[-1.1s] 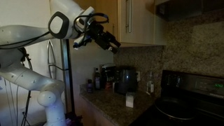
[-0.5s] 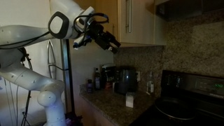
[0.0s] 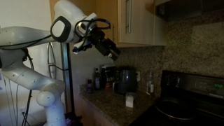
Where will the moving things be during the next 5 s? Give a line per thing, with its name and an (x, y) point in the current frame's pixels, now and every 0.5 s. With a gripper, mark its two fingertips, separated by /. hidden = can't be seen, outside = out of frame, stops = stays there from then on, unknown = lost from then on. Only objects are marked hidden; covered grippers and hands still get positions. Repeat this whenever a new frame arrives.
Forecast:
wooden cabinet door with metal handle: (137, 21) (137, 21) (137, 21) (137, 21) (137, 21) (132, 22) (129, 22) (131, 22) (132, 23) stops
gripper: (117, 59)/(120, 54) (120, 71)/(125, 65) (108, 25)/(122, 22) (142, 15)/(147, 3) (146, 20)/(147, 7) (132, 32)/(134, 18) (112, 44)/(113, 33) (98, 38)/(97, 30) (107, 35)/(104, 28) (116, 33)/(113, 25) (117, 35)/(114, 27)

